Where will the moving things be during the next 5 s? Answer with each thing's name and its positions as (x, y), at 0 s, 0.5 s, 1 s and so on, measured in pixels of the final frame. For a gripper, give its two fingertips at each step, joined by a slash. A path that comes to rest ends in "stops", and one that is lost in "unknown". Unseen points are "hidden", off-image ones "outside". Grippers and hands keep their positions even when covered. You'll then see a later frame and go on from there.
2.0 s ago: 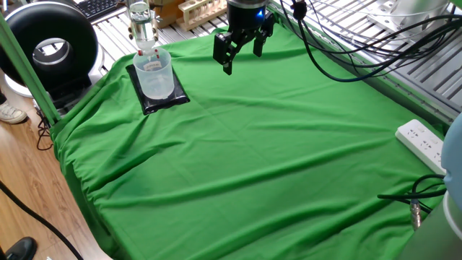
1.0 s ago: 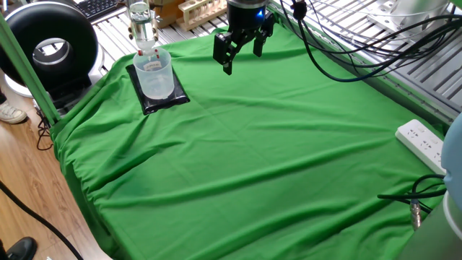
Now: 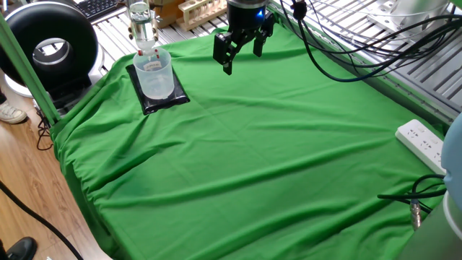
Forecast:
gripper: (228, 72)/(255, 57) (231, 65)/(231, 64) (221, 59)/(222, 59) (217, 60)/(218, 60) (206, 63)/(206, 62) (194, 62)/(194, 61) (189, 63)/(190, 62) (180, 64)/(180, 63) (172, 58)/(172, 58) (174, 61)/(174, 61) (166, 60)/(167, 60)

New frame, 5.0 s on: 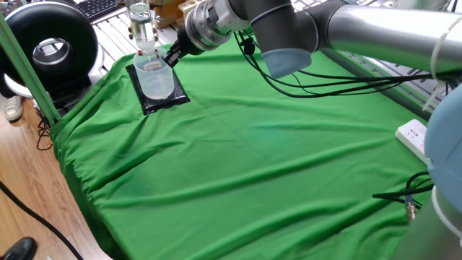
gripper: (166, 60)/(166, 59) (163, 60)/(163, 59) (162, 60)/(162, 60) (160, 61)/(161, 61) (158, 62)/(159, 62) (159, 60)/(159, 60) (158, 59)/(158, 58) (156, 59)/(156, 58) stops

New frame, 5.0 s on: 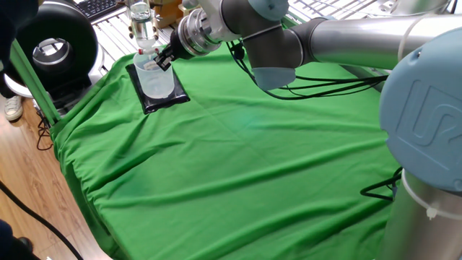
gripper: (155, 55)/(155, 55) (156, 55)/(156, 54) (156, 54)/(156, 54) (157, 53)/(157, 53) (157, 55)/(157, 55) (161, 59)/(162, 58) (164, 60)/(164, 60) (167, 59)/(168, 58) (178, 58)/(178, 58) (214, 64)/(214, 64) (244, 74)/(245, 74)

